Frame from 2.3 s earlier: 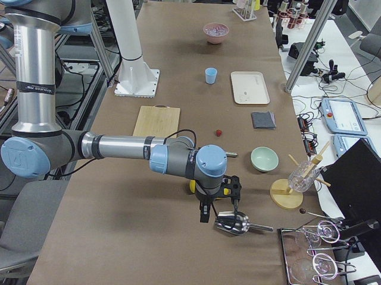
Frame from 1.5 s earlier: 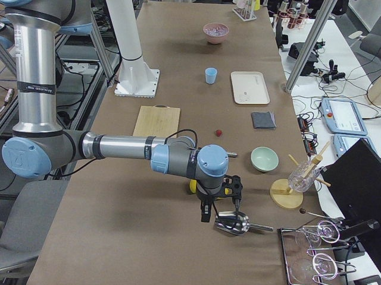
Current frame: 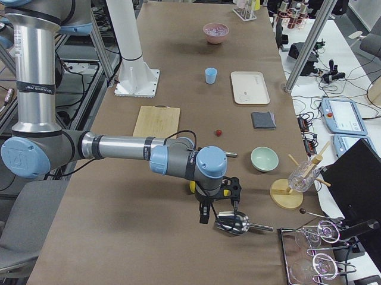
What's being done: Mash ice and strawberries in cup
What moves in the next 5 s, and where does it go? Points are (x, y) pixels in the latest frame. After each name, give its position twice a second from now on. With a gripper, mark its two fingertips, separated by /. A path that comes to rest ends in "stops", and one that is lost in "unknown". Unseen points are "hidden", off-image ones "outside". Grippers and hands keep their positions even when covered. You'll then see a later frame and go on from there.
robot's left gripper: outside outside outside outside/(225, 0) (225, 11)/(224, 16) (221, 22)/(218, 27) (218, 28)/(215, 33) (217, 31)/(213, 35) (218, 32)/(214, 36) stops
robot's right gripper: (204, 196)/(203, 219) (208, 193)/(207, 216) (209, 191)/(209, 214) (211, 189)/(211, 212) (209, 190)/(209, 213) (208, 191)/(208, 214) (208, 192)/(207, 215) stops

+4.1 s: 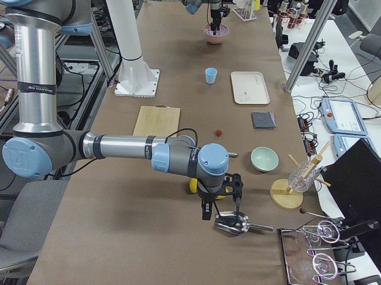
clear ice cube: (214, 34) (214, 34) (214, 34) (214, 34) (214, 34) (214, 34) (218, 31) (222, 26) (219, 39) (215, 54) (212, 61)
robot's left gripper: (218, 32)/(215, 37) (218, 34)/(214, 38) (217, 34)/(214, 38) (217, 34)/(213, 38) (216, 35)/(213, 38) (215, 36)/(214, 38) (216, 31)/(215, 33) (223, 26)/(221, 28) (225, 36)/(225, 37) (216, 55)/(216, 56) (209, 65)/(208, 66)

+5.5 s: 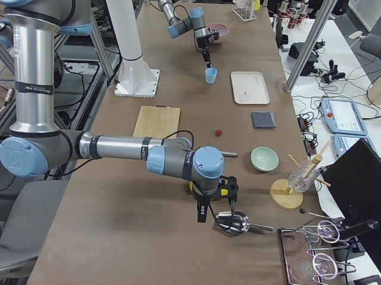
robot's left gripper: (210, 68)/(210, 69) (213, 70)/(212, 71) (213, 69)/(212, 72) (219, 60)/(218, 64) (226, 35)/(225, 39) (220, 22)/(217, 28) (217, 23)/(214, 29) (218, 25)/(215, 31) (214, 27)/(212, 33) (211, 30)/(210, 36) (211, 31)/(209, 36)

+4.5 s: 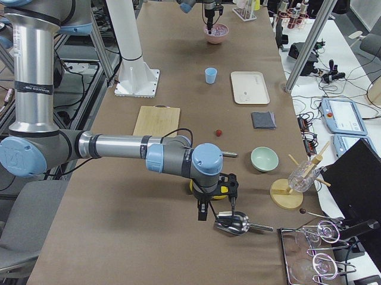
clear ice cube: (210, 34) (210, 34) (210, 34) (210, 34) (210, 34) (210, 34) (210, 34) (213, 32) (221, 27) (229, 22) (226, 37)
robot's left gripper: (211, 30)/(210, 36) (211, 31)/(209, 36) (210, 31)/(209, 37) (210, 32)/(209, 37) (210, 32)/(208, 38) (210, 33)/(209, 38) (210, 35)/(209, 37) (211, 33)/(210, 35) (218, 23)/(217, 25) (228, 21)/(228, 22) (224, 45)/(224, 45)

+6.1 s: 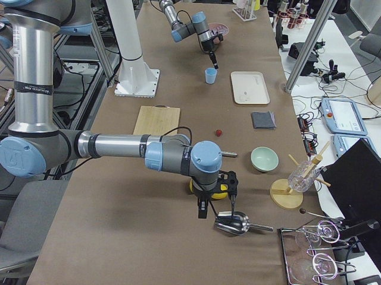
robot's left gripper: (217, 70)/(217, 70) (215, 70)/(215, 70) (214, 67)/(215, 69) (220, 50)/(221, 54) (225, 29)/(224, 34) (221, 21)/(221, 28) (222, 23)/(218, 29) (221, 25)/(215, 31) (220, 27)/(212, 32) stops

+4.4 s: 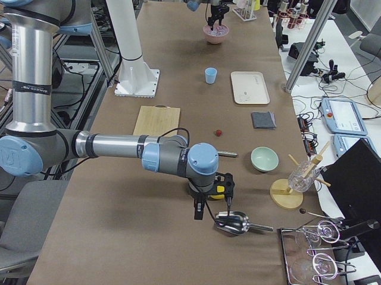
robot's left gripper: (219, 28)/(212, 32) (220, 29)/(212, 34) (221, 31)/(214, 35) (221, 31)/(214, 36) (220, 32)/(213, 36) (219, 34)/(211, 38) (218, 34)/(211, 38) (219, 35)/(211, 39) (217, 37)/(212, 40) (216, 37)/(213, 38) (219, 31)/(217, 32)
robot's right gripper: (200, 192)/(199, 215) (199, 192)/(198, 215) (199, 193)/(197, 215) (198, 193)/(196, 216) (197, 193)/(196, 216) stops

